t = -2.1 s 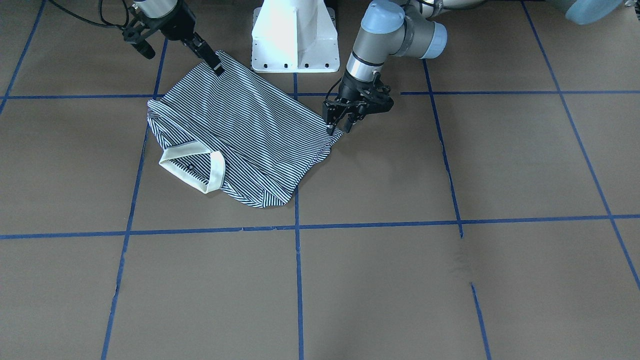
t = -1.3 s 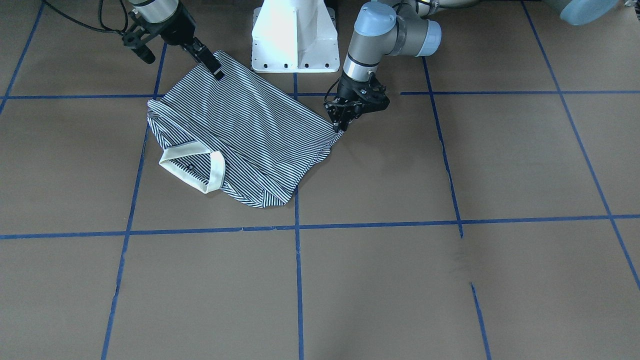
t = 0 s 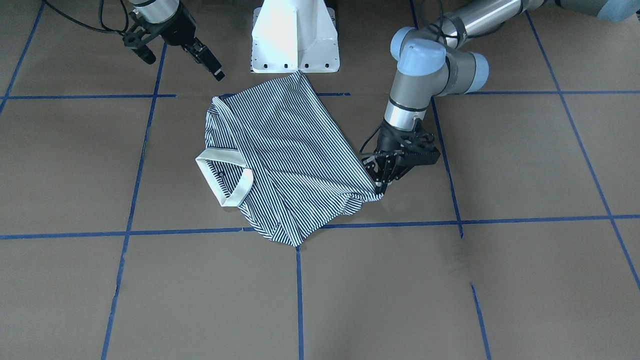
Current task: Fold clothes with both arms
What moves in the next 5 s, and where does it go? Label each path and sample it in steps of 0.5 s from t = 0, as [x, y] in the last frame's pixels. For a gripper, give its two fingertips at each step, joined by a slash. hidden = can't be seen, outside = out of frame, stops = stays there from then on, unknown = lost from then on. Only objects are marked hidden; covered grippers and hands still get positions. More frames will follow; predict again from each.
striped shirt with white collar: [284, 160] [306, 189] [314, 198] [321, 205] stops
robot's left gripper: [379, 196]/[378, 196] [388, 255]/[387, 255] [405, 280]/[403, 280] [424, 262]/[404, 263] [430, 253]/[411, 255] [431, 252]/[412, 253] [431, 250]/[412, 251] [429, 248]/[411, 250] [427, 247]/[408, 248] stops
robot's right gripper: [222, 79]/[203, 63] [223, 80]/[203, 65] [225, 87]/[205, 73] [257, 110]/[230, 99] [277, 117]/[244, 114] [291, 124]/[260, 127] [290, 129]/[261, 133] [266, 127]/[240, 131] [244, 118]/[218, 123] [272, 134]/[249, 138] [283, 151]/[272, 153]

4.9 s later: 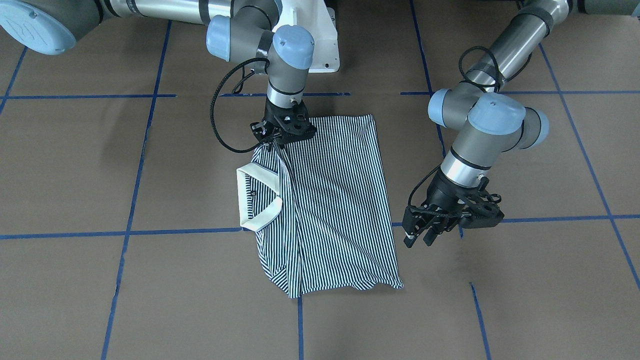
robot's right gripper: [281, 148]/[270, 151] [288, 156]/[276, 159] [290, 162]/[278, 164] [294, 164]/[282, 167] [290, 167]/[283, 168] [287, 168]/[287, 168] [270, 167]/[270, 167] [271, 165]/[253, 168] [256, 164]/[222, 171] [248, 169]/[212, 176] [275, 192]/[238, 199]

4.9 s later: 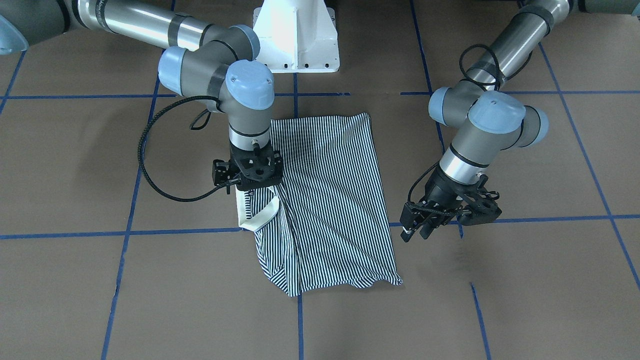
striped shirt with white collar: [319, 204] [319, 204] [319, 204] [317, 205] [313, 206] [309, 208] [305, 211] stops
robot's left gripper: [421, 238]/[404, 240] [420, 237]/[403, 240] [419, 237]/[402, 239] [418, 236]/[401, 239] [418, 236]/[401, 239] [417, 236]/[400, 238] [417, 235]/[399, 238] [416, 235]/[399, 237] [415, 234]/[397, 236] [413, 232]/[395, 234] [411, 231]/[393, 232]
robot's right gripper: [265, 186]/[229, 192] [299, 211]/[263, 218] [303, 226]/[268, 233] [297, 229]/[263, 236] [293, 231]/[258, 239] [259, 239]/[222, 249] [248, 247]/[210, 257] [239, 256]/[199, 265] [253, 239]/[212, 247] [262, 195]/[224, 199] [275, 152]/[244, 146]

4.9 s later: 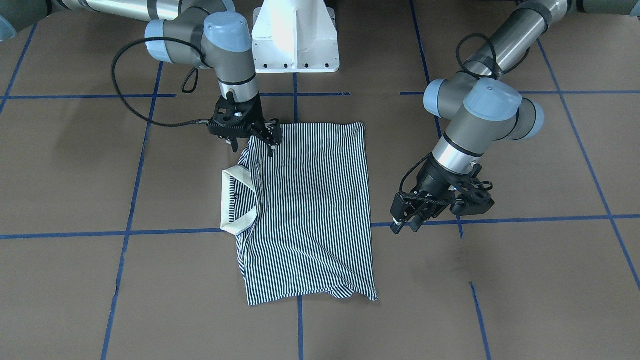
robot's left gripper: [411, 231]/[393, 232] [410, 229]/[392, 231] [410, 229]/[392, 230] [410, 229]/[392, 230] [410, 229]/[392, 231] [410, 229]/[392, 230] [412, 228]/[394, 229] [414, 226]/[396, 227] [406, 219]/[388, 220] [381, 170]/[365, 172] [368, 140]/[353, 142]
robot's right gripper: [272, 157]/[239, 153] [279, 144]/[254, 134] [277, 139]/[254, 129] [276, 140]/[254, 129] [274, 144]/[253, 132] [272, 142]/[256, 133] [271, 140]/[257, 132] [265, 136]/[264, 135] stops

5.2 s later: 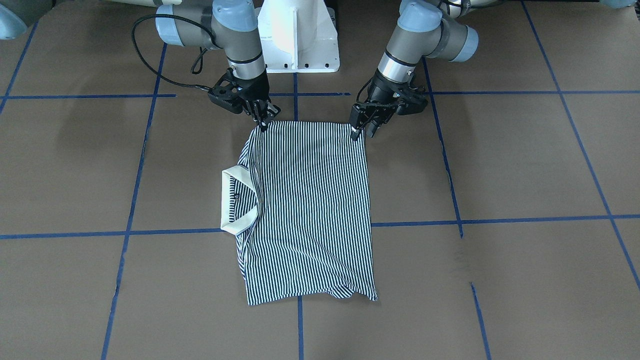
striped shirt with white collar: [304, 211] [304, 211] [304, 211] [304, 211] [301, 195] [298, 177] [297, 171] [298, 180] [299, 188] [300, 197] [300, 199]
robot's left gripper: [367, 138]/[353, 141] [366, 134]/[352, 137] [363, 130]/[350, 133] [361, 131]/[354, 133] [356, 128]/[355, 128] [342, 92]/[342, 92] [339, 68]/[338, 68] [345, 107]/[344, 107] [354, 142]/[354, 142] [361, 189]/[361, 189] [393, 234]/[374, 237]
robot's right gripper: [265, 132]/[264, 131] [266, 131]/[264, 131] [266, 131]/[264, 131] [264, 132]/[263, 131] [263, 131]/[261, 130] [251, 108]/[250, 107] [246, 91]/[245, 90] [251, 131]/[250, 130] [257, 171]/[255, 170] [263, 212]/[261, 210] [269, 264]/[242, 249]

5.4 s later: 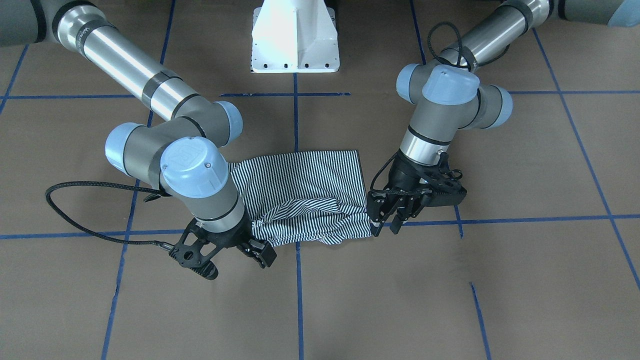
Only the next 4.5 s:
robot's left gripper: [378, 226]/[365, 227] [324, 189]/[324, 189] [316, 190]/[316, 190] [334, 242]/[334, 242] [352, 275]/[351, 275] [370, 233]/[370, 233] [370, 218]/[370, 218] [367, 211]/[366, 211] [339, 189]/[339, 189] [331, 192]/[331, 192]
robot's right gripper: [262, 261]/[229, 243] [251, 245]/[218, 230] [250, 244]/[217, 229] [245, 244]/[212, 228] [254, 234]/[221, 219] [286, 204]/[257, 194] [285, 205]/[282, 204] [279, 237]/[279, 237] [254, 276]/[254, 276] [218, 275]/[218, 275]

